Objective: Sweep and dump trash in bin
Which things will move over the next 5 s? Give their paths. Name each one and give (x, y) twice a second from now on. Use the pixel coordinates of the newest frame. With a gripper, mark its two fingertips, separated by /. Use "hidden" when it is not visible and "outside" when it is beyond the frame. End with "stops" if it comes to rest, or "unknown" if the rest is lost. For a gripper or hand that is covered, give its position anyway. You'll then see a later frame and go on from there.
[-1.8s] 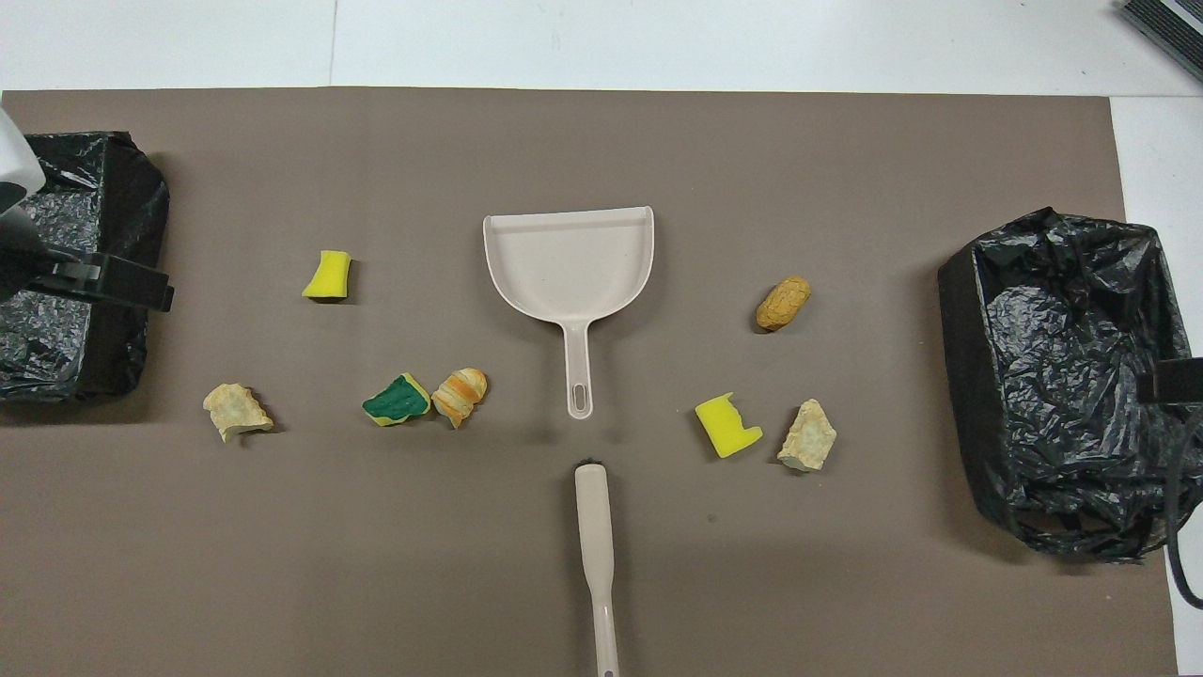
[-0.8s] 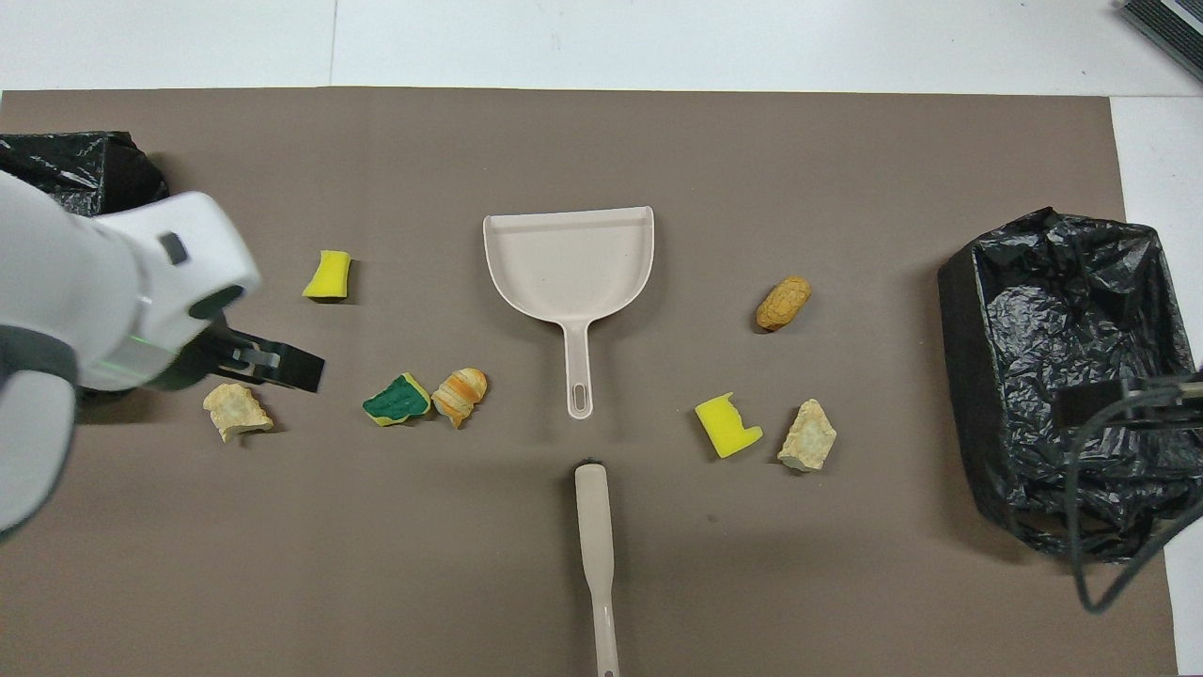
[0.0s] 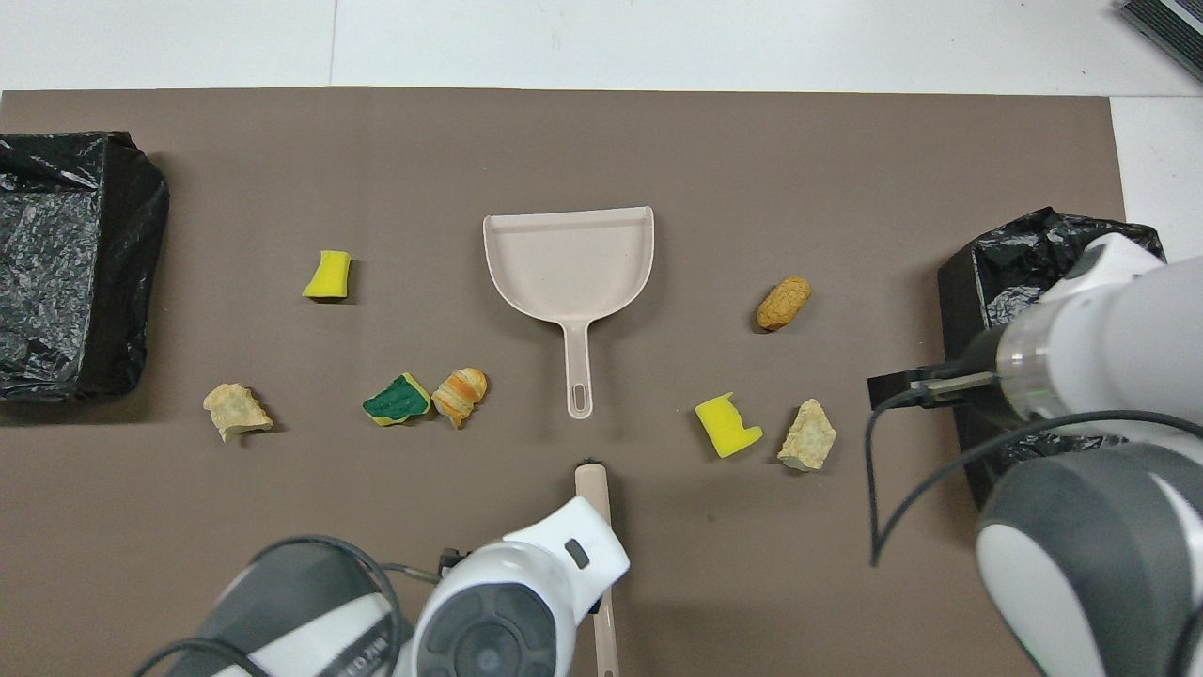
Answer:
beige dustpan: (570, 301) (570, 301) (570, 301) (569, 301) (567, 300) (571, 294) (601, 265) (594, 296) (599, 359) (605, 402) (604, 400)
beige hand brush: (598, 572) (598, 572) (598, 572) (595, 571) (552, 566) (493, 552) (348, 493) (286, 480) (236, 458) (246, 438) (298, 413)
pale torn pastry piece: (237, 410) (237, 410) (237, 410) (237, 410) (237, 410) (237, 410) (237, 410) (237, 410) (247, 410) (286, 406) (352, 402)
green and yellow sponge piece: (397, 399) (397, 399) (397, 399) (397, 399) (397, 399) (397, 399) (397, 399) (397, 399) (397, 399) (397, 399) (421, 415)
robot's left gripper: (563, 568)/(479, 554) (636, 647)/(556, 641) (636, 648)/(566, 641) (621, 641)/(582, 637) (602, 642)/(581, 640) (506, 624)/(483, 625) (376, 540)/(352, 548) (267, 506)/(244, 518) (214, 493)/(191, 500) (285, 478)/(262, 479) (380, 478)/(359, 473)
robot's right gripper: (973, 380)/(882, 391) (755, 351)/(676, 363) (628, 376)/(555, 381) (609, 379)/(546, 384) (593, 377)/(557, 379) (589, 377)/(566, 379) (675, 349)/(652, 360) (705, 365)/(697, 390) (714, 369)/(717, 395) (701, 366)/(704, 391) (699, 372)/(700, 397)

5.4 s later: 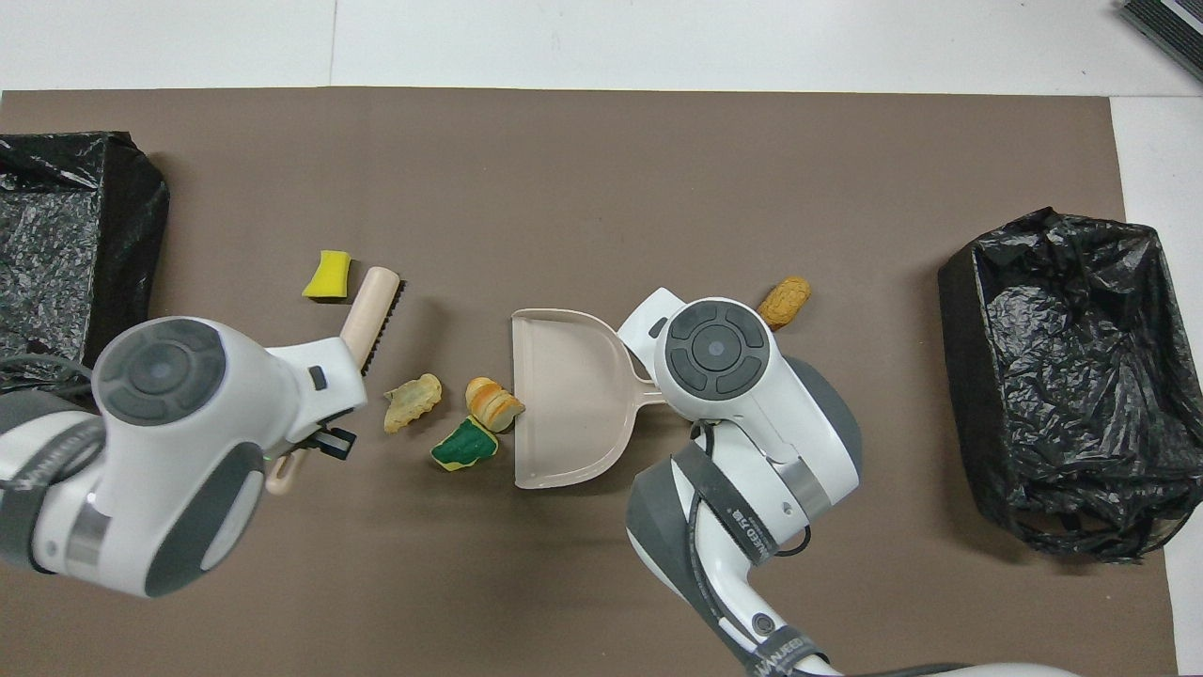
beige hand brush: (335, 380) (284, 335) (271, 331) (329, 382) (328, 410) (330, 448) (400, 463) (528, 470) (452, 420) (422, 395) (479, 422)
small yellow sponge piece: (327, 275) (327, 275) (350, 302) (400, 345) (421, 357) (421, 357) (429, 354) (502, 343) (501, 345) (500, 346) (535, 371)
pale torn pastry piece: (412, 401) (416, 408) (419, 414) (419, 414) (419, 414) (419, 414) (440, 408) (564, 403) (550, 407) stops
green and yellow sponge piece: (464, 444) (464, 444) (464, 444) (464, 444) (464, 444) (464, 444) (464, 444) (583, 447) (573, 450) stops
orange striped croissant piece: (493, 402) (493, 402) (493, 402) (493, 402) (493, 402) (493, 402) (493, 402) (606, 408) stops
robot's left gripper: (285, 413)/(264, 404) (208, 340)/(190, 329) (231, 371)/(214, 359) (310, 437)/(293, 426) (301, 469)/(279, 463) (373, 514)/(351, 517) (491, 503)/(471, 506) (543, 518)/(522, 519) (465, 483)/(443, 484) (390, 427)/(370, 423) (480, 481)/(461, 474)

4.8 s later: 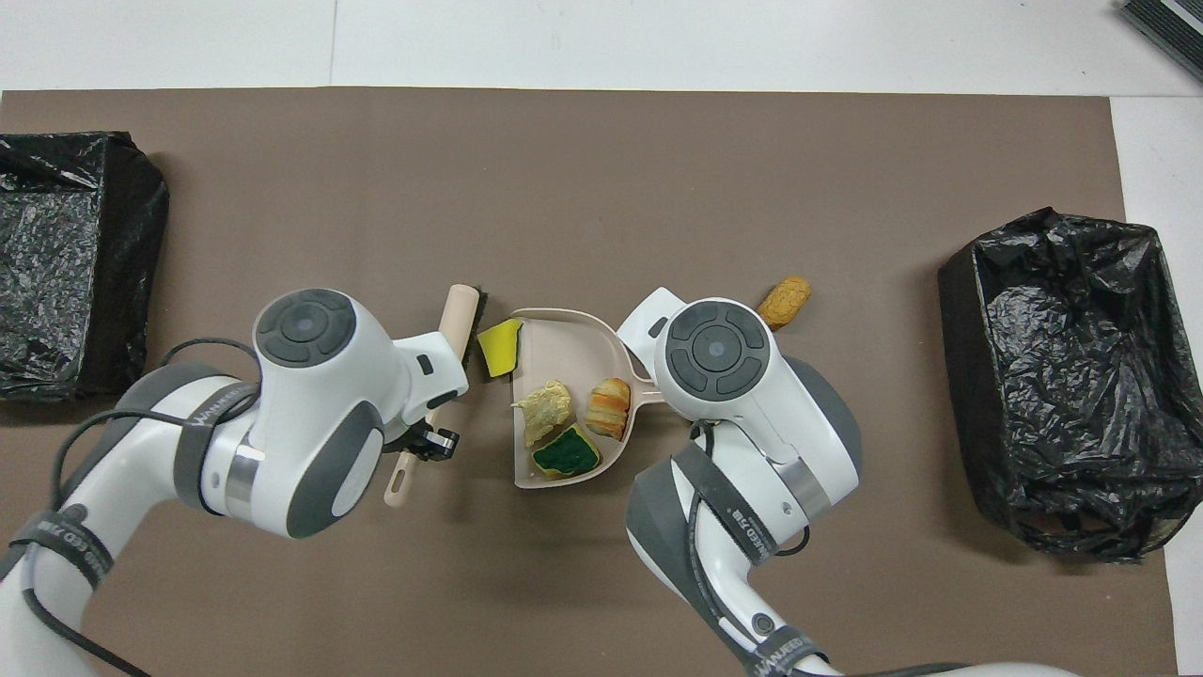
beige dustpan: (605, 399) (605, 399) (616, 383) (630, 370) (630, 369) (621, 378) (618, 382) (625, 382) (629, 380) (668, 361) (770, 341)
beige hand brush: (432, 395) (529, 452) (512, 425) (488, 413) (449, 394) (433, 391) (455, 417) (493, 445) (507, 455) (532, 468) (506, 476)
small yellow sponge piece: (500, 346) (571, 397) (539, 363) (501, 342) (502, 341) (500, 342) (509, 350) (548, 363) (574, 349) (609, 330) (703, 308)
pale torn pastry piece: (541, 410) hidden (558, 391) (565, 384) (563, 384) (558, 393) (556, 397) (566, 395) (569, 393) (606, 375) (698, 360)
green and yellow sponge piece: (566, 451) hidden (581, 438) (583, 426) (583, 425) (579, 435) (577, 438) (583, 438) (586, 435) (620, 418) (716, 406)
orange striped croissant piece: (609, 408) (609, 408) (620, 396) (628, 384) (629, 384) (624, 392) (622, 395) (628, 393) (631, 391) (664, 380) (762, 364)
robot's left gripper: (428, 448)/(409, 442) (523, 515)/(504, 507) (505, 481)/(484, 475) (505, 479)/(482, 475) (429, 439)/(408, 437) (428, 448)/(409, 442) (456, 487)/(437, 478) (501, 512)/(480, 503) (511, 509)/(489, 500) (506, 527)/(484, 519) (465, 527)/(442, 523)
robot's right gripper: (697, 374)/(698, 399) (697, 374)/(698, 399) (710, 365)/(710, 390) (728, 352)/(727, 376) (722, 358)/(722, 383) (715, 364)/(716, 389) (718, 365)/(718, 390) (718, 365)/(718, 390) (729, 360)/(728, 385) (745, 352)/(744, 376) (804, 335)/(804, 361)

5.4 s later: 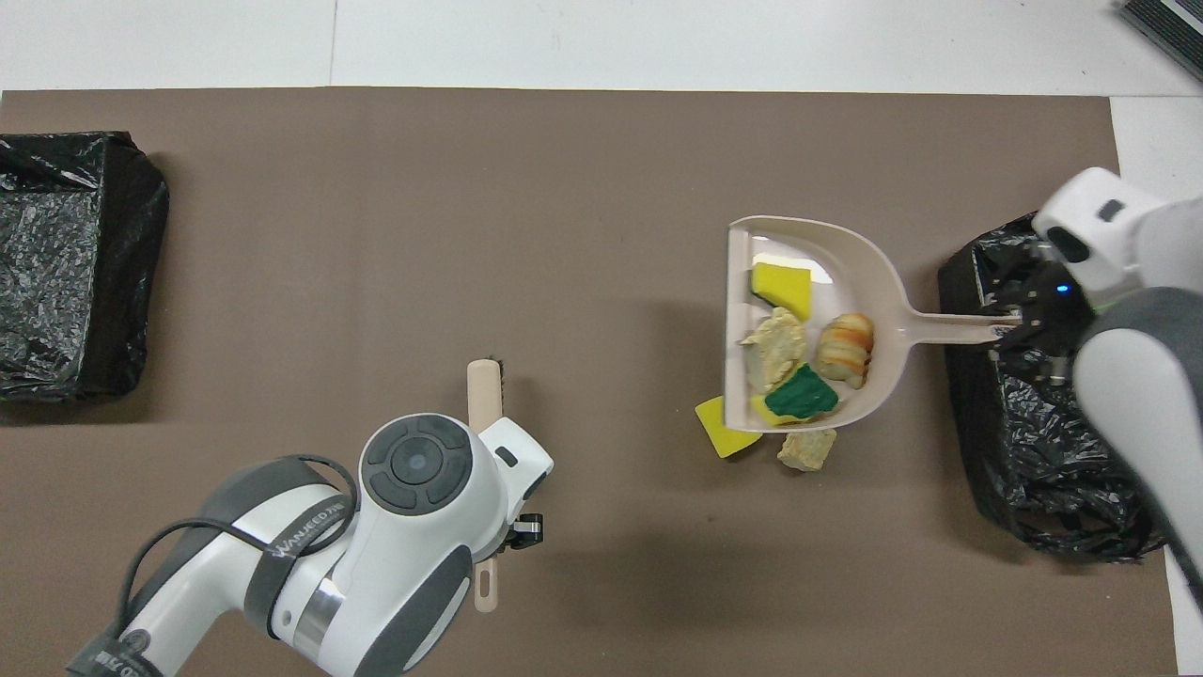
beige dustpan: (855, 325) (1015, 346) (1154, 368) (1170, 330) (1175, 335) (1155, 282) (1088, 228) (916, 236) (831, 253) (637, 306) (604, 319)
beige hand brush: (485, 483) (516, 529) (549, 584) (555, 607) stops
small yellow sponge piece: (782, 290) (942, 309) (1102, 337) (1076, 321) (1026, 298) (1015, 293) (1015, 293) (1015, 293) hidden (1015, 293) (1015, 293)
pale torn pastry piece: (774, 348) (929, 367) (1081, 392) (1040, 368) (1019, 358) (1019, 357) (1019, 357) (1019, 357) hidden (1019, 357) (1019, 357)
green and yellow sponge piece: (797, 395) (957, 415) (1121, 434) (1114, 397) (1061, 400) (1047, 403) (1047, 402) (1047, 402) hidden (1047, 402) (1047, 402)
orange striped croissant piece: (844, 350) (1005, 371) (1165, 389) (1160, 350) (1080, 334) (1058, 333) (1058, 333) hidden hidden (1058, 333) (1058, 333)
robot's left gripper: (498, 538)/(477, 539) (546, 618)/(523, 619) (569, 668)/(548, 671) outside (571, 673)/(540, 675) (573, 634)/(504, 643) (513, 517)/(434, 515) (405, 407)/(314, 397) (228, 335)/(123, 316) (187, 289)/(79, 273) (183, 295)/(76, 276)
robot's right gripper: (988, 316)/(989, 345) outside outside outside outside outside (1151, 325)/(1118, 342) (920, 355)/(890, 365) (697, 386)/(669, 388) (589, 420)/(562, 421) (550, 428)/(525, 427)

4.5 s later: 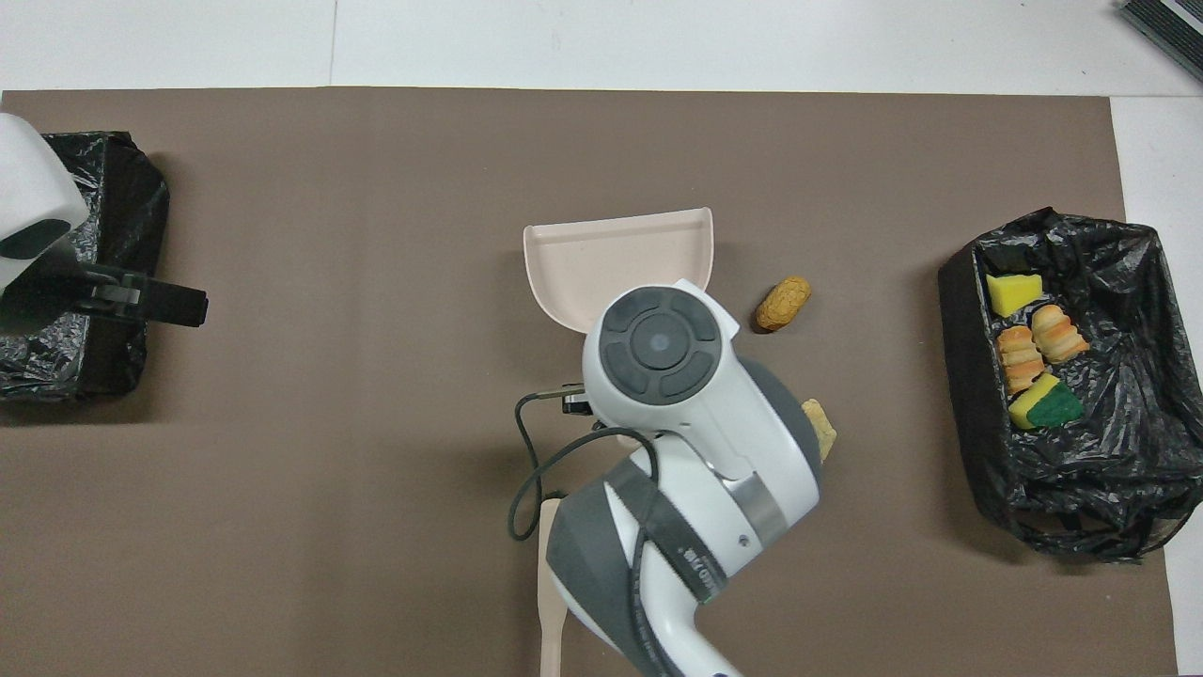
beige dustpan: (622, 310) (601, 321) (563, 341) (539, 354) stops
robot's left gripper: (185, 290)/(78, 273) (182, 295)/(75, 276) (168, 294)/(61, 276) (169, 295)/(62, 276) (165, 295)/(57, 277) (165, 295)/(57, 277) (165, 295)/(57, 277) (165, 295)/(57, 277) (204, 307)/(100, 285) (381, 341)/(294, 309) (516, 397)/(443, 366)
robot's right gripper: (583, 421)/(557, 423) (547, 430)/(522, 430) (548, 433)/(523, 433) (573, 429)/(506, 430) (625, 492)/(539, 495) (592, 641)/(509, 649) (597, 673)/outside outside outside outside outside

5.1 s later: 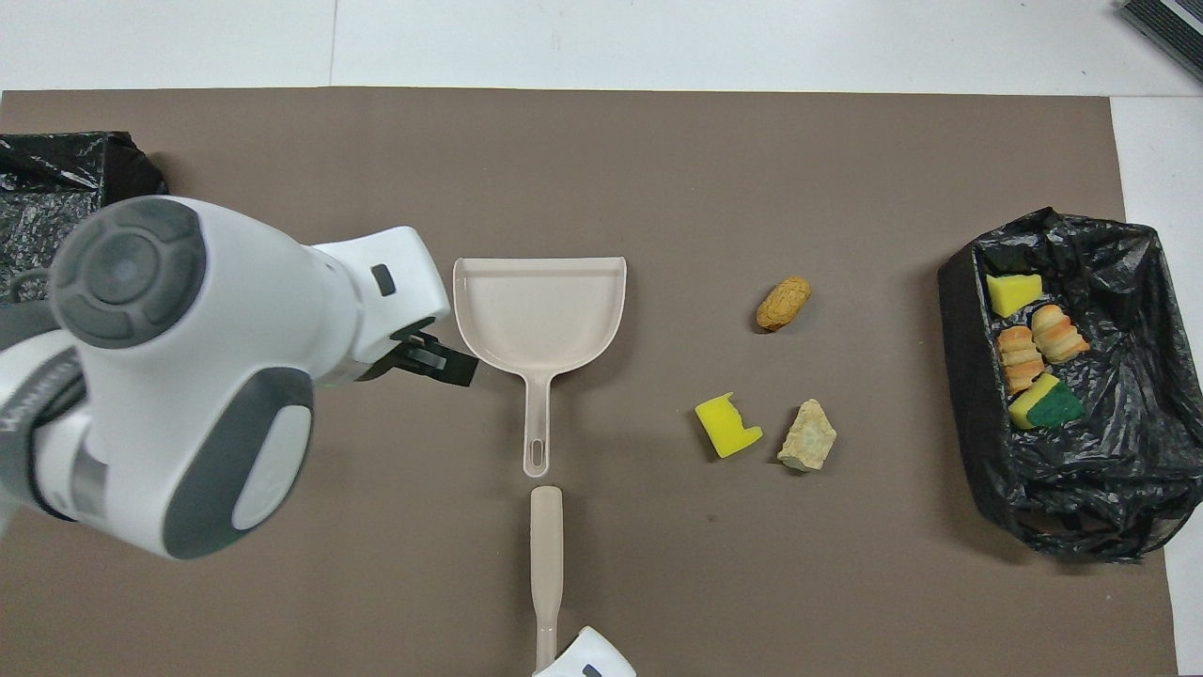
beige dustpan: (539, 354) (539, 354) (539, 354) (539, 354) (546, 313) (517, 297) (494, 305) (519, 372) (536, 414) stops
beige hand brush: (547, 598) (553, 585) (555, 585) (557, 586) (544, 583) (561, 555) (638, 514) (828, 450) (861, 469) (825, 482) (769, 495)
L-shaped yellow sponge piece: (727, 425) (727, 425) (727, 425) (727, 425) (727, 425) (727, 425) (727, 425) (727, 425) (727, 425) (724, 425) (682, 419)
pale angular bread chunk: (806, 436) (806, 436) (806, 436) (806, 436) (806, 436) (806, 436) (806, 436) hidden (804, 437) (778, 443) (720, 453)
robot's left gripper: (527, 404)/(454, 372) (565, 420)/(500, 393) (563, 430)/(499, 407) (543, 426)/(521, 419) (512, 395)/(490, 385) (435, 363)/(418, 344) (402, 359)/(395, 336) (428, 400)/(426, 376) (442, 429)/(442, 406) (439, 434)/(439, 411) (439, 439)/(438, 416)
robot's right gripper: outside (562, 672)/(533, 672) (568, 670)/(525, 671) (556, 666)/(530, 666) (548, 660)/(527, 660) (578, 622)/(555, 620) (730, 550)/(706, 548) (852, 518)/(828, 518) (880, 536)/(857, 537) (767, 560)/(747, 562) (644, 545)/(624, 544)

